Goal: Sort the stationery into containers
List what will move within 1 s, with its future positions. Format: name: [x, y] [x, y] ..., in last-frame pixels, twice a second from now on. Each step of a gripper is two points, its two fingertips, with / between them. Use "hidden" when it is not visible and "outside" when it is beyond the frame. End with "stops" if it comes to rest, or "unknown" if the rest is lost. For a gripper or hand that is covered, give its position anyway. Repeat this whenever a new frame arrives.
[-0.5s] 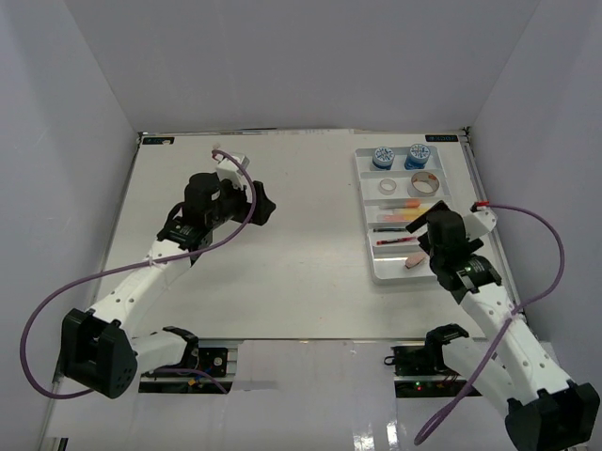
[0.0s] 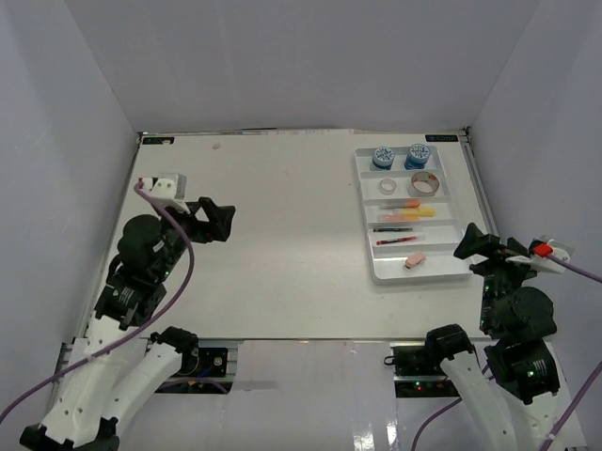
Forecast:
robot's left gripper: [201, 202]/[233, 205] [146, 230]/[180, 226] [153, 238]/[187, 232]
robot's right gripper: [472, 223]/[509, 236] [469, 235]/[510, 242] [461, 236]/[503, 240]

